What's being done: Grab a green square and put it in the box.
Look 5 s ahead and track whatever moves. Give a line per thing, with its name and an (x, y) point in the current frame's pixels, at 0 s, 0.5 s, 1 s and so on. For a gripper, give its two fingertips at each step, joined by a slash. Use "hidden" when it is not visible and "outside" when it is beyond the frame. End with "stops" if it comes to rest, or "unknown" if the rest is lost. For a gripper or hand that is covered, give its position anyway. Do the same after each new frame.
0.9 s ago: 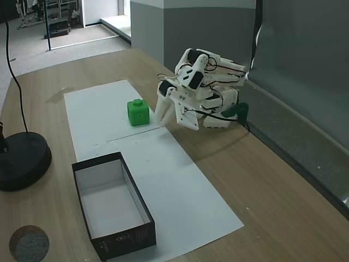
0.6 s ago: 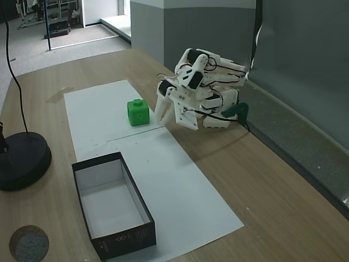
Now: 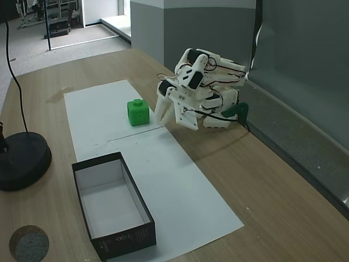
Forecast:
green cube: (139, 112) (139, 112) (139, 112) (139, 112) (139, 112) (139, 113) (132, 109) (99, 97) (99, 126) (103, 168) (106, 193)
gripper: (160, 126)/(160, 126) (160, 126)/(160, 126) (136, 109)/(127, 102) (142, 76)/(122, 56) (147, 89)/(119, 86) (148, 108)/(121, 115) (144, 114)/(132, 117) (101, 88)/(87, 83) (106, 143)/(92, 142) (120, 165)/(102, 168) (128, 154)/(114, 157)

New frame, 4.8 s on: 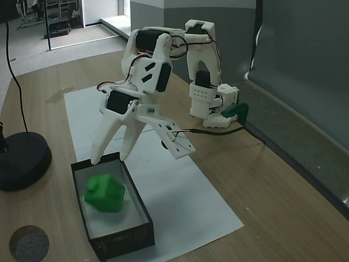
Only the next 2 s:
green cube: (105, 193) (108, 193) (112, 192) (115, 192) (115, 192)
gripper: (124, 163)/(98, 170) (133, 70)/(132, 69) (157, 31)/(157, 31) (137, 62)/(137, 62) (142, 112)/(142, 112)

